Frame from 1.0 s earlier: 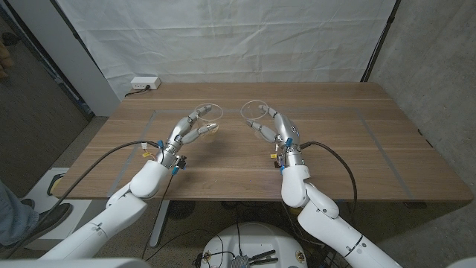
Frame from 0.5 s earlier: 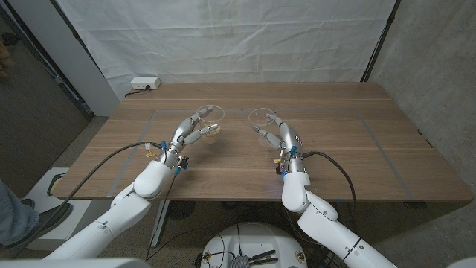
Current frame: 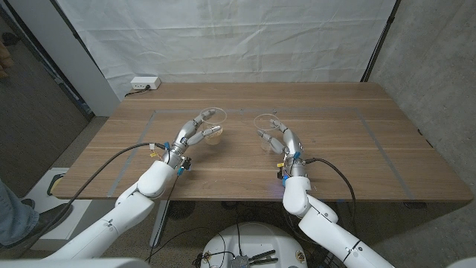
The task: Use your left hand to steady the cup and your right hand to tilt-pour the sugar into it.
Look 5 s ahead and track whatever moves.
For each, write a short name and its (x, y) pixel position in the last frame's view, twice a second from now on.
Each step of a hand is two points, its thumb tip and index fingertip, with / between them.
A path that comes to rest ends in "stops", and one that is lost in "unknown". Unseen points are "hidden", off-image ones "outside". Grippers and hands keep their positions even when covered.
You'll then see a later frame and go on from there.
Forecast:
clear cup with brown sugar: (213, 124) (215, 126) (214, 126) (214, 126) (214, 127) (217, 129) (221, 135) stops
left robot hand: (221, 127)/(216, 111) (222, 129)/(217, 112) (222, 129)/(217, 112) (222, 129)/(216, 112) (222, 130)/(216, 113) (224, 132)/(217, 115) (227, 134)/(221, 118) (229, 135)/(223, 119) (230, 136)/(224, 119) (231, 138)/(223, 120) (231, 141)/(221, 121)
right robot hand: (257, 131)/(271, 120) (260, 133)/(273, 121) (261, 134)/(274, 123) (261, 135)/(275, 124) (261, 137)/(276, 125) (262, 137)/(277, 125) (263, 138)/(279, 127) (264, 138)/(279, 127) (263, 138)/(278, 127) (262, 139)/(277, 127) (260, 141)/(277, 128)

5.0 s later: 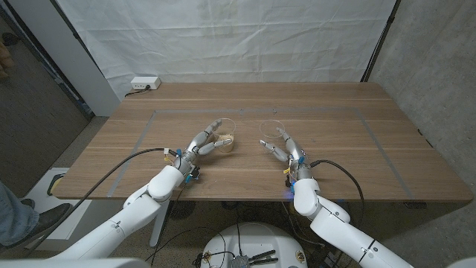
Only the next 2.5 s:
left robot hand: (231, 141)/(221, 121) (229, 142)/(219, 122) (222, 140)/(211, 121) (216, 137)/(204, 119) (208, 130)/(198, 115) (196, 120)/(190, 112)
right robot hand: (260, 141)/(277, 128) (259, 141)/(278, 128) (260, 140)/(281, 128) (269, 132)/(286, 124) (278, 124)/(289, 119) (287, 118)/(289, 116)

